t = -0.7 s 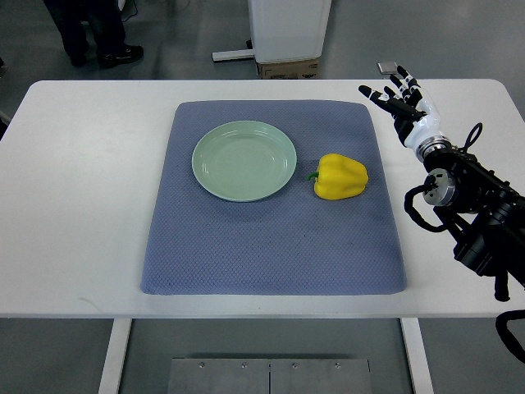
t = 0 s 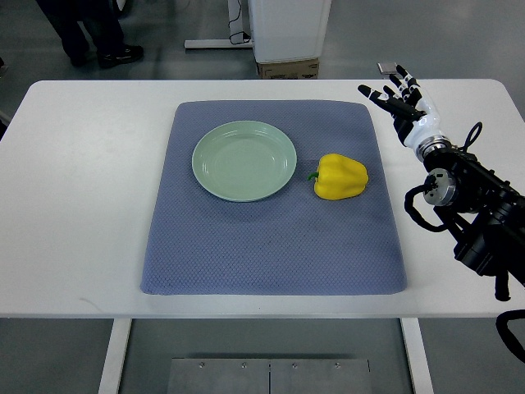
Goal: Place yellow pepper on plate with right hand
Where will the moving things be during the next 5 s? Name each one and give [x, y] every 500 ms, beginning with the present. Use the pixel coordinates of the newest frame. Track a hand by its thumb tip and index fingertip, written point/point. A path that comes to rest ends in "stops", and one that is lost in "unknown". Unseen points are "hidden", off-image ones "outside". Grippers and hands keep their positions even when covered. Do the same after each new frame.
white and black robot hand: [358, 87]/[398, 67] [359, 86]/[399, 66] [360, 86]/[399, 66] [359, 87]/[398, 66] [356, 90]/[393, 64] [345, 101]/[375, 59] [327, 138]/[337, 71] [328, 171]/[319, 98] [333, 188]/[316, 118] [337, 195]/[319, 131] [337, 196]/[319, 146]

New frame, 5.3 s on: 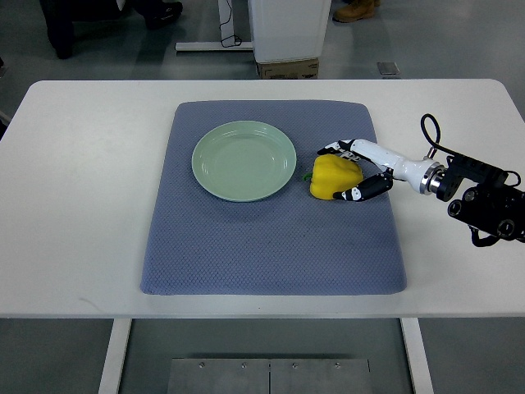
yellow bell pepper: [336, 176] [314, 151] [289, 129] [265, 136] [260, 147] [256, 155] [261, 164] stops
white and black robot hand: [334, 195]/[317, 152] [311, 170]/[298, 125] [285, 148]/[274, 101] [261, 155]/[250, 109] [255, 166]/[245, 121] [251, 173]/[241, 129] [255, 179]/[242, 122] [253, 184]/[240, 113] [272, 160]/[270, 92] [312, 122]/[334, 68] [347, 101]/[383, 68]

